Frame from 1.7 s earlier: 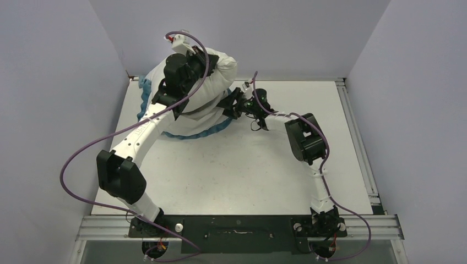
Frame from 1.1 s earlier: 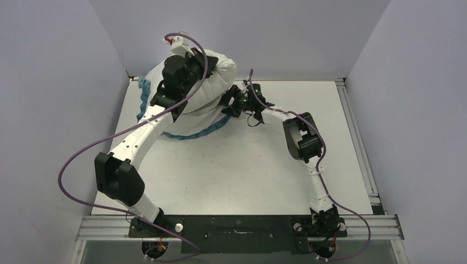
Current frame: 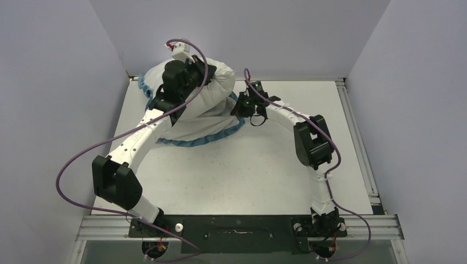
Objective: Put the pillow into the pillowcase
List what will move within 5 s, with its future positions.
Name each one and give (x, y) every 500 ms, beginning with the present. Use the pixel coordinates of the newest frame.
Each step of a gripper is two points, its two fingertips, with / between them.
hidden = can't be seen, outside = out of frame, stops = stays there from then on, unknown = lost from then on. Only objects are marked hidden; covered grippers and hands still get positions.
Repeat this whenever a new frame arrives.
white pillow: (189, 88) (187, 89) (181, 87) (171, 84) (164, 80) (160, 76) (160, 74) (158, 74) (155, 74) stops
blue patterned pillowcase: (190, 111) (187, 108) (183, 105) (178, 104) (176, 106) (174, 104) (174, 103) (173, 103) stops
robot's left gripper: (213, 67)/(215, 67) (212, 68)/(214, 68) (198, 63)/(199, 62) (190, 61)/(191, 60) (182, 53)/(183, 53) (179, 48)/(180, 47) (179, 46)/(180, 45) (176, 45)/(177, 44) (173, 45)/(173, 44) (172, 46)/(173, 45) (166, 46)/(167, 45)
robot's right gripper: (232, 114)/(233, 114) (231, 90)/(232, 91) (224, 76)/(223, 77) (223, 69)/(223, 70) (210, 99)/(216, 100) (191, 111)/(197, 108) (189, 114)/(196, 112) (186, 112)/(192, 111) (182, 102)/(189, 101) (188, 106)/(198, 103) (186, 109)/(196, 102)

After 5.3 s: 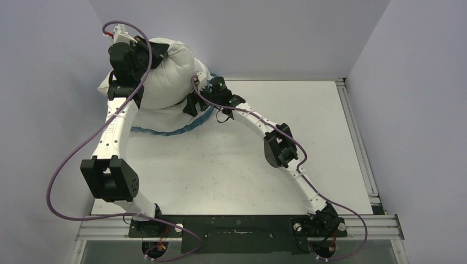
white pillow: (153, 75) (151, 77) (156, 83) (156, 85) (156, 83) (162, 85) (176, 90) (181, 94) (177, 94) (179, 93) (191, 77)
blue patterned pillowcase: (169, 101) (168, 102) (168, 104) (170, 105) (169, 103) (172, 105) (178, 111) (179, 116) (177, 114) (190, 103) (224, 80)
robot's left gripper: (167, 46)/(168, 45) (168, 50)/(169, 49) (172, 61)/(173, 60) (171, 63)/(172, 62) (171, 59)/(172, 59) (173, 60)/(173, 59) (200, 71)/(202, 71) (212, 89)/(214, 88) (197, 85)/(198, 85) (196, 79)/(197, 79) (205, 53)/(206, 52)
robot's right gripper: (183, 112)/(193, 102) (186, 119)/(187, 118) (192, 135)/(193, 134) (186, 113)/(197, 115) (190, 102)/(201, 108) (200, 113)/(200, 113) (226, 86)/(226, 86) (235, 105)/(244, 107) (200, 116)/(206, 117) (217, 86)/(218, 86) (229, 38)/(229, 38)

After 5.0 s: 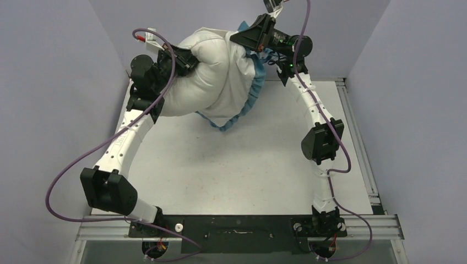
white pillow: (191, 77) (271, 114) (271, 140) (269, 143) (269, 142) (258, 139) (259, 139) (260, 139) (253, 135) (247, 137) (253, 138)
blue patterned pillowcase: (225, 80) (301, 106) (280, 139) (275, 141) (273, 140) (261, 139) (262, 139) (263, 139) (255, 136) (248, 138) (253, 139)
robot's left gripper: (205, 53)/(206, 52) (236, 96)/(236, 95) (197, 126)/(208, 114) (189, 139)/(199, 127) (214, 141)/(215, 140) (180, 119)/(181, 118) (179, 154)/(191, 143) (193, 167)/(204, 160) (178, 140)/(180, 139) (141, 156)/(156, 144) (167, 135)/(180, 121)
robot's right gripper: (229, 38)/(229, 38) (219, 57)/(218, 57) (218, 76)/(228, 82) (251, 75)/(268, 79) (257, 107)/(275, 110) (256, 115)/(274, 116) (260, 114)/(280, 115) (262, 123)/(280, 124) (261, 112)/(279, 113) (260, 110)/(278, 110) (268, 85)/(278, 93)

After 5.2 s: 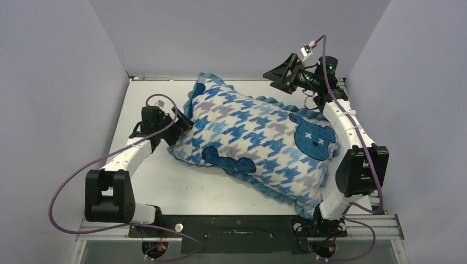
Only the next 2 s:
white pillow: (256, 138) (267, 136) stops
blue patterned pillowcase: (257, 139) (267, 137) stops
robot's left gripper: (184, 137)/(196, 125) (150, 121)/(165, 109) (145, 128)/(164, 121) (153, 140)/(173, 137) (153, 139)/(174, 136)
robot's right gripper: (263, 76)/(270, 84) (258, 84)/(265, 89) (302, 106)/(321, 113) (315, 125)/(334, 135) (312, 116)/(332, 124)

